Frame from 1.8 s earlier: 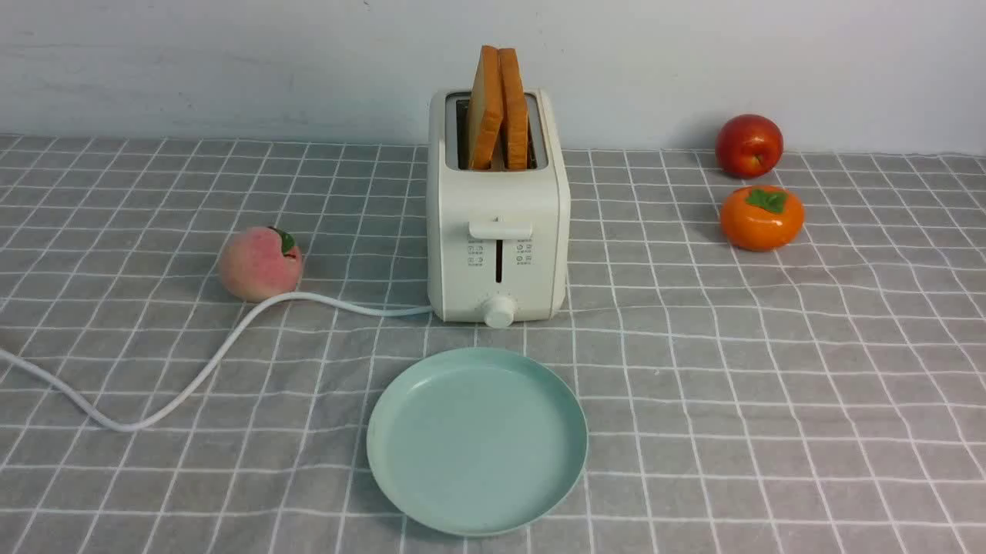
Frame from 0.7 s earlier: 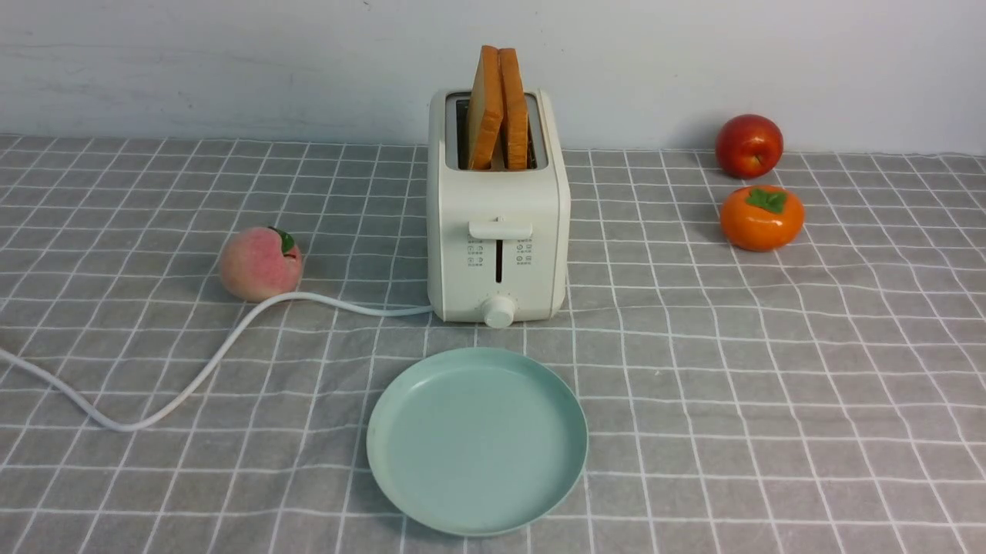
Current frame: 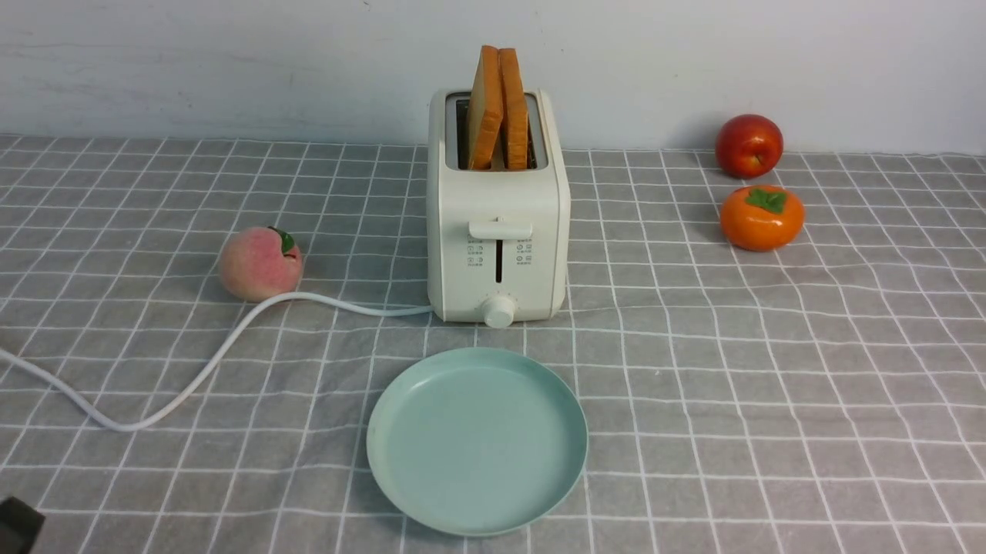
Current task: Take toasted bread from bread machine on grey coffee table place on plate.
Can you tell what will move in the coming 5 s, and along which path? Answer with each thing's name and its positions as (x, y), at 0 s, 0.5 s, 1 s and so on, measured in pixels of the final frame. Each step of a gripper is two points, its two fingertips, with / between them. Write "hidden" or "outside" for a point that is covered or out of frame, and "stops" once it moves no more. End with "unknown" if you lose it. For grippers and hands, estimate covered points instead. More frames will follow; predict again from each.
toast slice: (485, 112) (485, 112) (485, 112) (485, 112) (485, 112) (479, 109) (474, 58) (379, 232) (472, 365) (503, 391) (468, 400)
robot's left gripper: (4, 545)/(31, 530) outside (133, 325)/(133, 325) (422, 146)/(422, 146) (469, 118)/(496, 121) (460, 114)/(503, 117) (476, 55)/(480, 55) (360, 116)/(364, 115) (471, 343)/(474, 343) (489, 341)/(492, 340) (436, 359)/(462, 353)

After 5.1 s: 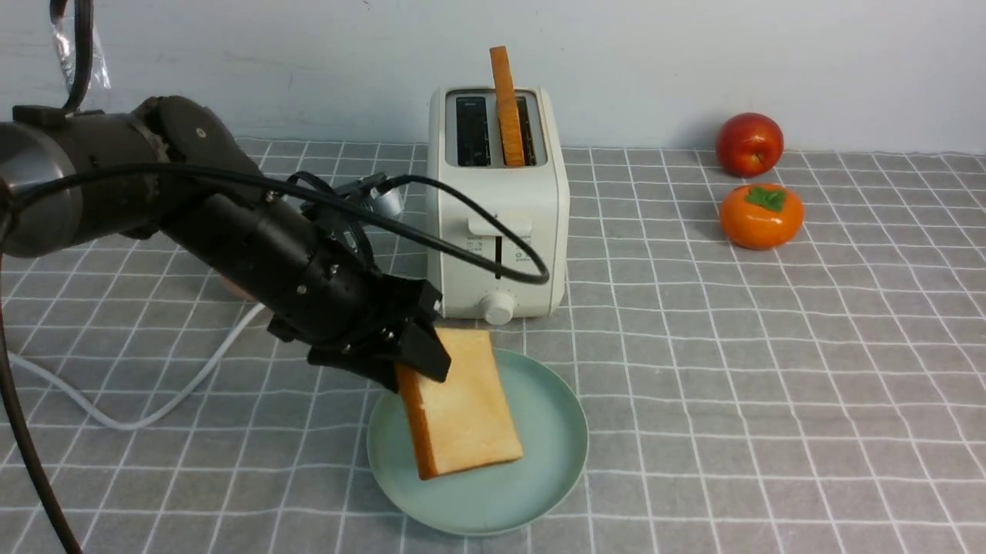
toast slice: (459, 402) (448, 413) (437, 423) stops
toast slice: (508, 112) (508, 112) (508, 112) (508, 112) (514, 103) (612, 69) (547, 316) (505, 367) (504, 398) stops
robot's left gripper: (410, 373)/(450, 367) (281, 304)/(312, 306) (157, 352)/(157, 352) (91, 446)/(91, 446) (73, 471)/(73, 471) (62, 471)/(62, 471) (58, 470)/(58, 470) (46, 483)/(46, 483) (44, 486)/(44, 486) (49, 471)/(49, 471) (73, 432)/(73, 432)
robot's right gripper: outside outside (687, 177)/(698, 176) (511, 86)/(568, 78) (500, 122)/(540, 116) outside (571, 257)/(580, 258) (494, 321)/(511, 333) (580, 301)/(620, 313) (950, 123)/(950, 123) outside

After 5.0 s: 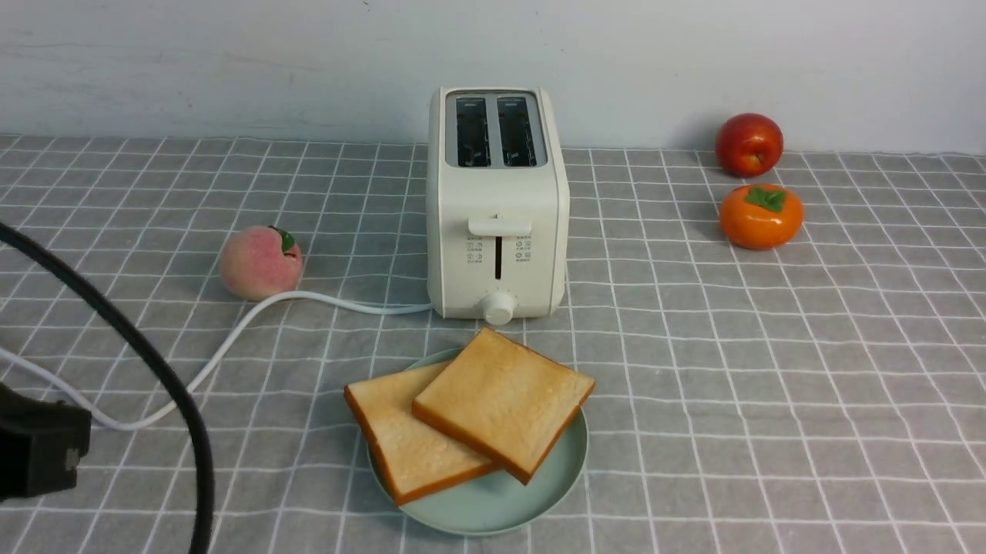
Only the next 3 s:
robot's left gripper: (73, 432)/(73, 432) (0, 493)/(0, 493) outside outside stops

